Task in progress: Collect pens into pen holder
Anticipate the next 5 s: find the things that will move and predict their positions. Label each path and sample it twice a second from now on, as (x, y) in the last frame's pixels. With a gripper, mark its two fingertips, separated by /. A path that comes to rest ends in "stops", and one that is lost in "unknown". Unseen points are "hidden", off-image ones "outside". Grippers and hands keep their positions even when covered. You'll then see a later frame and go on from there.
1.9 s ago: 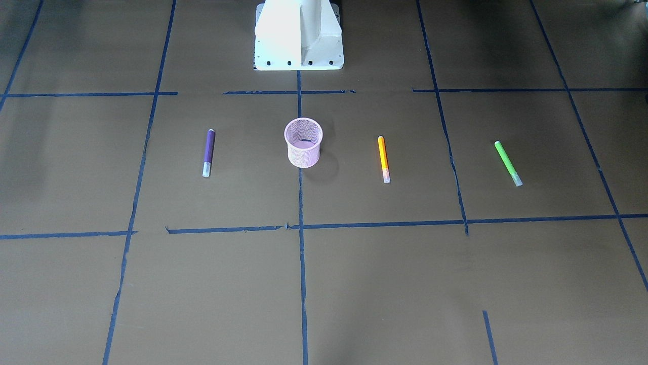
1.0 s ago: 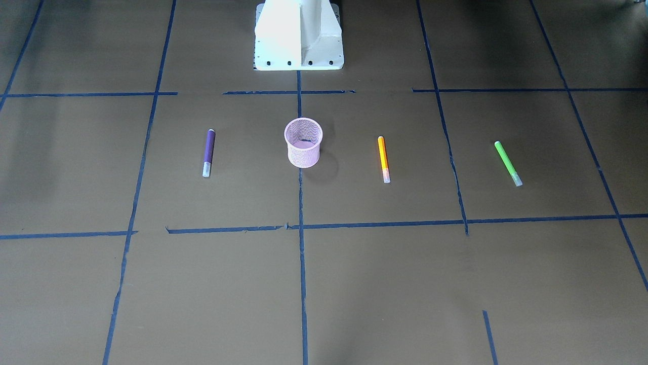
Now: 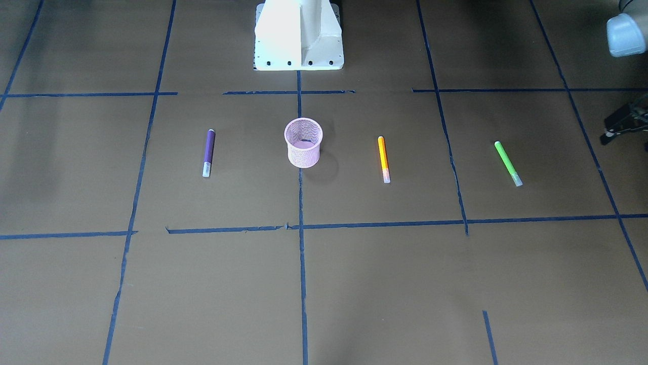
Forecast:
green pen: (508, 163) (508, 163) (508, 163) (508, 163) (508, 163) (509, 163) (510, 163) (494, 164) (464, 163) (408, 147) (346, 128)
robot's left gripper: (643, 150)/(602, 144) (590, 158)/(552, 159) (556, 169)/(524, 173) (536, 169)/(506, 173) (528, 170)/(504, 173) (523, 170)/(503, 173) (515, 172)/(509, 173) (510, 177)/(504, 177) (471, 177)/(464, 175) (410, 158)/(402, 155) (340, 145)/(333, 143)

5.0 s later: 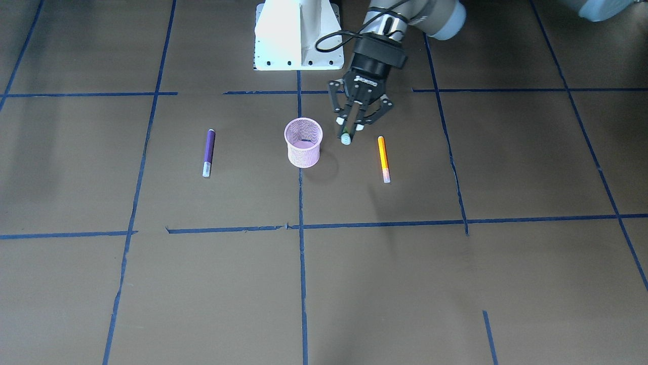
green pen: (348, 128) (322, 131) (303, 134) (303, 137) stops
robot's left gripper: (344, 145)/(336, 142) (311, 149)/(303, 147) (300, 141)/(293, 139) (309, 137)/(281, 129) (315, 136)/(277, 124) (345, 138)/(306, 128) (409, 127)/(368, 123) (427, 127)/(386, 123) stops

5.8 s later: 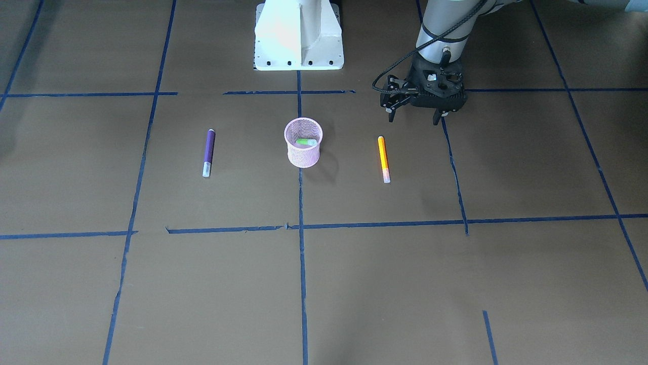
yellow pen: hidden hidden hidden hidden hidden hidden (0, 159) (61, 166) (133, 158) (205, 133) (272, 110)
robot's left gripper: (432, 125)/(391, 122) (432, 125)/(391, 122) (432, 125)/(391, 122) (431, 125)/(391, 122) (431, 125)/(391, 122) (431, 125)/(390, 122) (437, 121)/(397, 118) (453, 121)/(413, 118) stops
robot's right gripper: outside outside outside outside outside outside outside (49, 181)/(41, 183) (147, 174)/(139, 177) (236, 146)/(228, 148) (285, 123)/(277, 125)

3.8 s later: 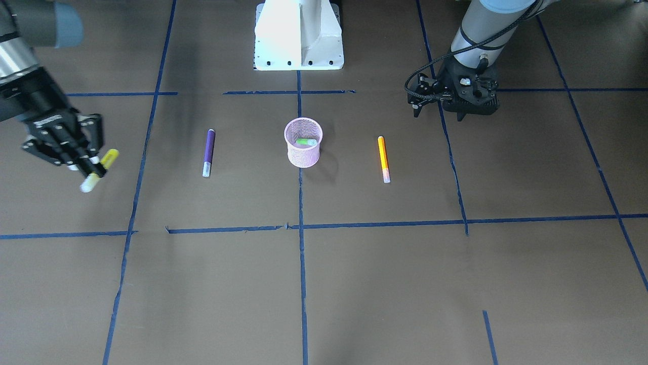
yellow pen: (99, 170) (171, 145) (243, 120) (278, 116) (288, 128) (298, 139) (303, 145) stops
robot's left gripper: (456, 120)/(416, 117) (457, 120)/(417, 116) (457, 120)/(418, 117) (457, 119)/(417, 116) (457, 119)/(417, 116) (457, 118)/(417, 115) (456, 118)/(416, 114) (454, 118)/(414, 115) (447, 125)/(408, 124) (422, 145)/(386, 147) (406, 161)/(374, 163)
robot's right gripper: (99, 179)/(91, 182) (195, 162)/(187, 165) (271, 128)/(263, 130) (299, 127)/(291, 128) (309, 137)/(302, 138) (315, 137)/(300, 139) (326, 128)/(286, 134) (306, 128)/(263, 134) (264, 138)/(220, 140) (204, 142)/(157, 149) (175, 144)/(127, 154)

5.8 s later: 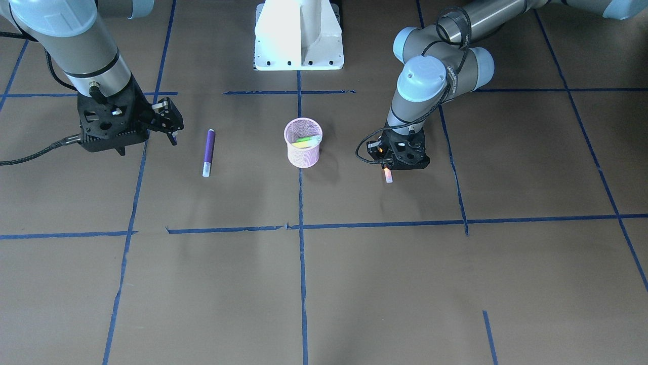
orange pen: (385, 159) (385, 159) (385, 159) (385, 159) (385, 159) (383, 158) (359, 150) (332, 140) (319, 138) (309, 139) (300, 139)
robot's left gripper: (391, 167)/(381, 167) (390, 167)/(382, 167) (391, 167)/(381, 167) (391, 167)/(381, 167) (392, 168)/(382, 168) (388, 167)/(382, 167) (369, 165)/(363, 165) (334, 154)/(327, 152) (305, 141)/(298, 138) (295, 146)/(288, 143) (302, 149)/(282, 142)

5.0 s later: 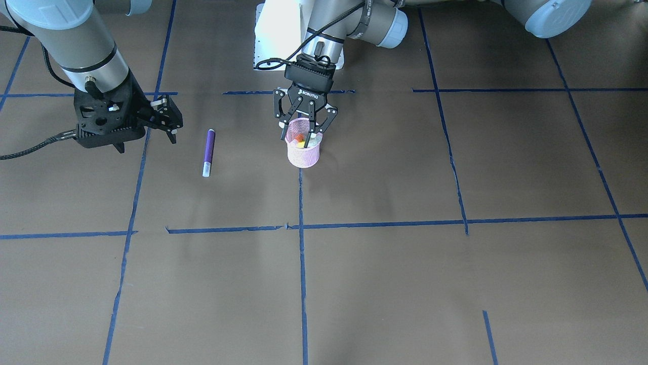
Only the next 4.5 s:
robot's left gripper: (302, 150)/(283, 143) (313, 146)/(276, 133) (358, 147)/(319, 138) (416, 143)/(377, 141) (429, 141)/(390, 140) stops
robot's right gripper: (172, 143)/(124, 152) (172, 143)/(124, 151) (173, 142)/(125, 151) (193, 141)/(149, 147) (213, 154)/(173, 158) (216, 164)/(181, 167) (219, 165)/(187, 166) (223, 160)/(198, 160) (222, 159)/(199, 159) (215, 160)/(206, 160)

